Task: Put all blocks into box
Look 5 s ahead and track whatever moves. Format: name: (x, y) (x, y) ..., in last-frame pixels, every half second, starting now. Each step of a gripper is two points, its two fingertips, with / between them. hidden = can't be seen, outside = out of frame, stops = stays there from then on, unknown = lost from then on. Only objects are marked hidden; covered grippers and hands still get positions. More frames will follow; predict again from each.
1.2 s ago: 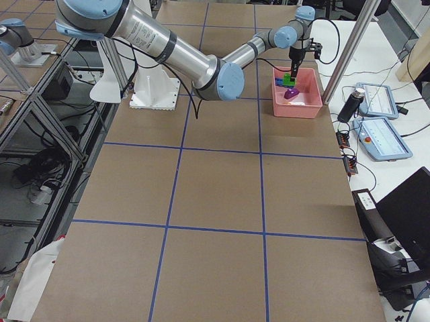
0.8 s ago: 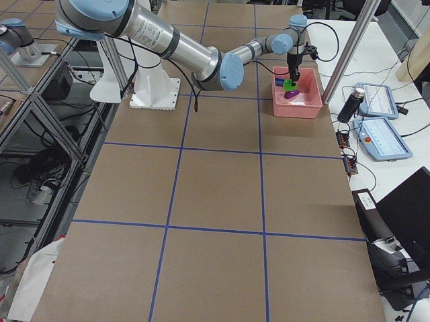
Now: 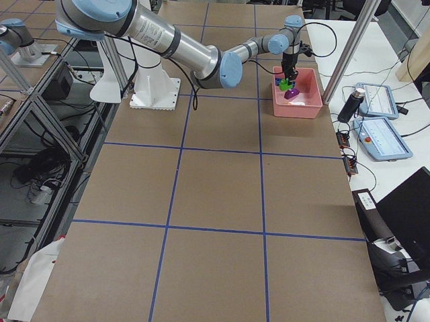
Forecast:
green block: (286, 85) (284, 91) (282, 96) stops
robot's right gripper: (286, 82)/(289, 85) (284, 76)/(289, 85) (290, 72)/(295, 82) (290, 96)/(296, 107) (280, 138)/(286, 153) (244, 178)/(247, 198) (218, 200)/(220, 222) (216, 203)/(217, 225) (216, 203)/(217, 225) (217, 201)/(217, 223) (217, 200)/(218, 222)

